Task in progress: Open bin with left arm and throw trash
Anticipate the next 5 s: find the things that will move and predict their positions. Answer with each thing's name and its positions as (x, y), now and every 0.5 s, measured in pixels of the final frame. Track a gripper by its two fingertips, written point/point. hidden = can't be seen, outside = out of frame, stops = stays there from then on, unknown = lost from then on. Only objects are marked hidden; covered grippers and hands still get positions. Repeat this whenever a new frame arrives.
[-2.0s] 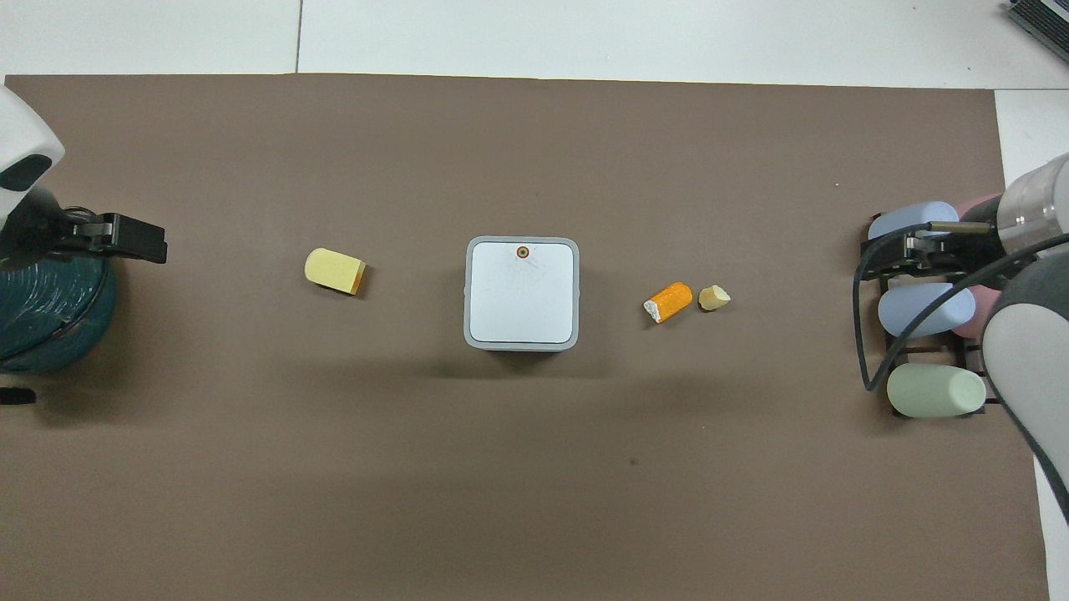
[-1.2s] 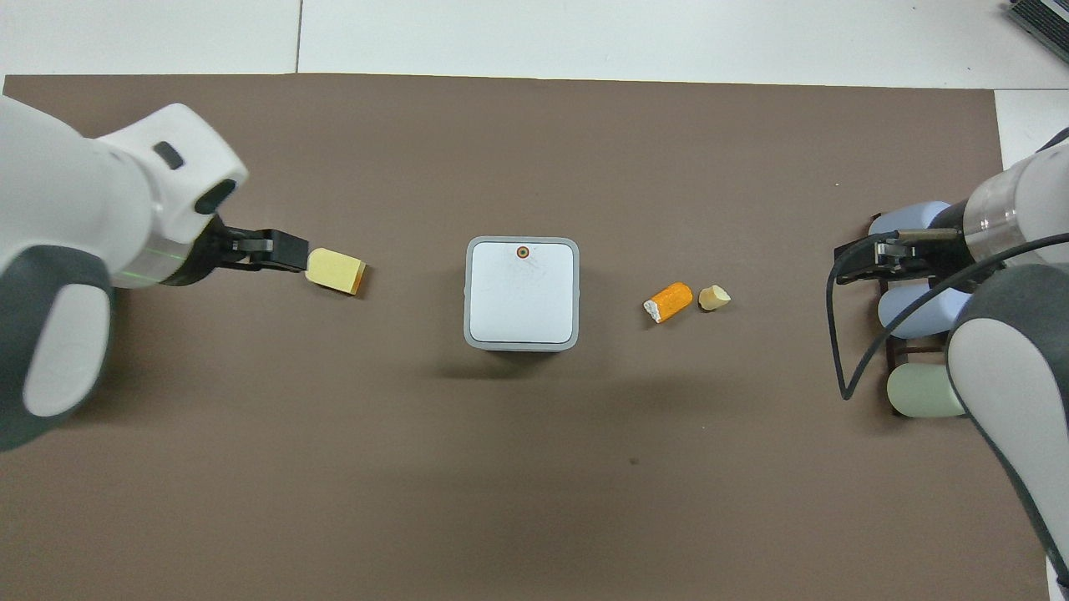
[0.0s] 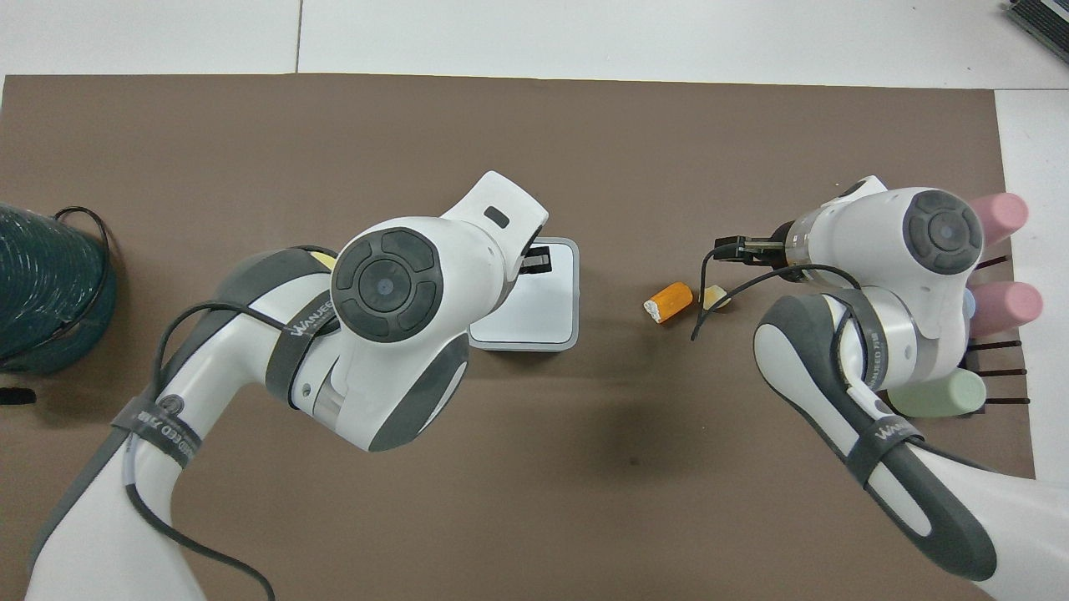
white bin lid: (521, 292) (521, 292) (521, 309) (521, 334) stops
yellow sponge-like chunk: (336, 270) (336, 270) hidden hidden (336, 270) (336, 270) (336, 270) (336, 265) (356, 253) (434, 269) hidden
small pale yellow scrap: (713, 297) (713, 297) (714, 298) (715, 283) (716, 244) (585, 255) (514, 266) (506, 264) (511, 265) (511, 265) hidden
robot's left gripper: (507, 259)/(506, 259) (528, 256)/(527, 256) (518, 257)/(517, 257) (412, 218)/(405, 219) (372, 235)/(323, 240) (370, 271)/(311, 271) (373, 276)/(320, 275) (346, 273)/(337, 273) (362, 255)/(354, 256) (457, 272)/(449, 274) (526, 293)/(518, 295)
robot's right gripper: (783, 259)/(724, 254) (763, 291)/(717, 288) (736, 295)/(717, 293) (728, 283)/(728, 283) (730, 238)/(729, 238) (600, 247)/(600, 247) (548, 279)/(532, 273) (590, 265)/(548, 248) (671, 268)/(612, 250) (709, 301)/(653, 285) (693, 311)/(649, 299)

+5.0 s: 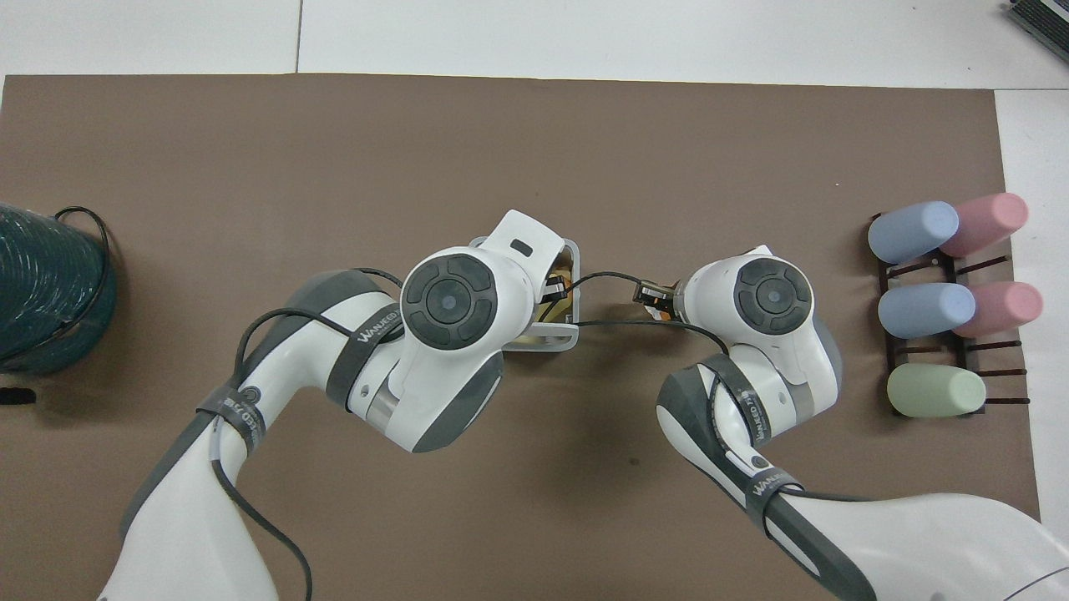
orange piece with white end: (668, 302) (668, 291) (671, 266) (623, 224) hidden (545, 275) (552, 272) stops
robot's left gripper: (525, 293)/(517, 295) (544, 284)/(512, 292) (500, 245)/(450, 262) (342, 218)/(286, 227) (199, 202)/(115, 209) (182, 197)/(92, 203) (187, 203)/(98, 209) stops
robot's right gripper: (693, 312)/(649, 299) (683, 307)/(660, 300) (686, 285)/(662, 278) (631, 248)/(606, 236) (549, 284)/(522, 268) (582, 290)/(522, 258) (686, 241)/(620, 214) (817, 247)/(736, 233) (900, 248)/(817, 239) (937, 278)/(851, 265) (941, 287)/(855, 273)

